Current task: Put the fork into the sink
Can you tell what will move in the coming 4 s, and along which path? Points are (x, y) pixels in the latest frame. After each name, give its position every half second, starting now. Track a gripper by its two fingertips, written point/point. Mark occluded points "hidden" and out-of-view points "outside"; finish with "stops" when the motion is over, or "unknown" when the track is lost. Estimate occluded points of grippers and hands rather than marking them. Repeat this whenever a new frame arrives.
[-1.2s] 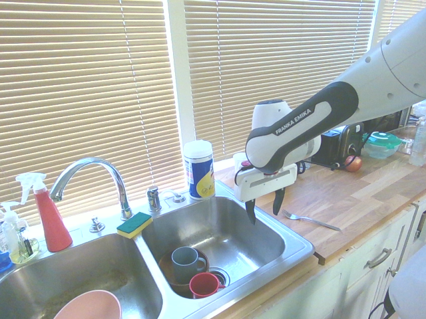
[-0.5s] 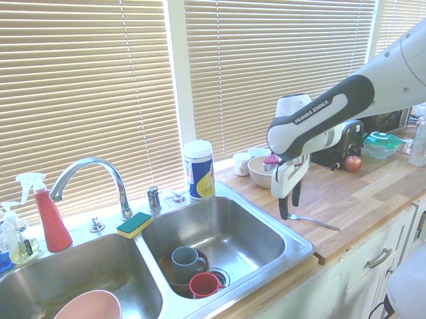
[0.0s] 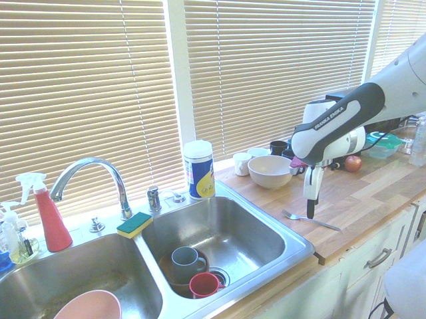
silver fork: (311, 220) (311, 220) (311, 220) (311, 220) (310, 220) (299, 200) (265, 198) (225, 226) (224, 255)
robot gripper: (310, 219)/(316, 205) (311, 225)/(317, 211) (306, 226)/(312, 215) (305, 224)/(308, 218) (305, 222)/(307, 219) (294, 201)/(297, 198) (261, 198)/(264, 196) (221, 223)/(225, 221) (220, 253)/(224, 251)

